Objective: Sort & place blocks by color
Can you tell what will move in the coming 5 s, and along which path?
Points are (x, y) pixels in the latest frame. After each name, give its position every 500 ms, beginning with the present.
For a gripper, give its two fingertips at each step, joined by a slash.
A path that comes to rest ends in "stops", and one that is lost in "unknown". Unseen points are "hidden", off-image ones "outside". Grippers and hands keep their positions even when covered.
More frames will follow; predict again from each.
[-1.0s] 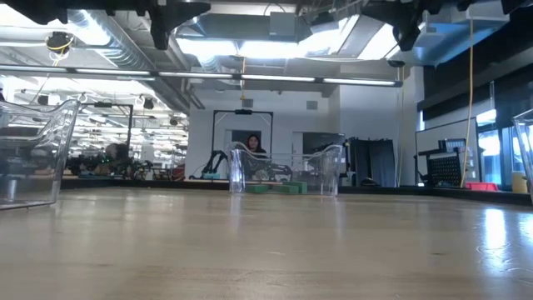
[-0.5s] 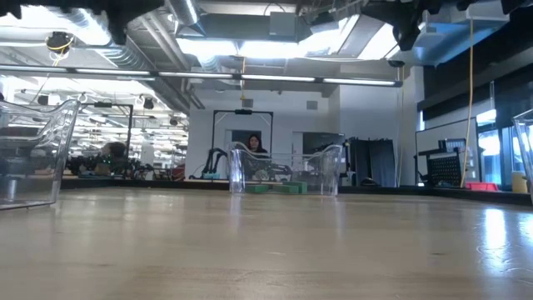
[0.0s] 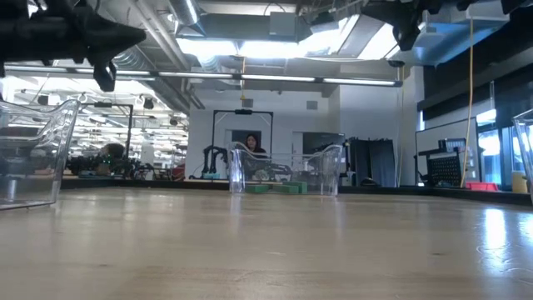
robot's left gripper: (147, 34)/(147, 34) (136, 76)/(136, 76) stops
robot's right gripper: outside/(361, 12) outside/(361, 13) outside/(371, 18) outside (418, 40)/(418, 40) (417, 84)/(417, 84) (414, 104)/(413, 105) stops

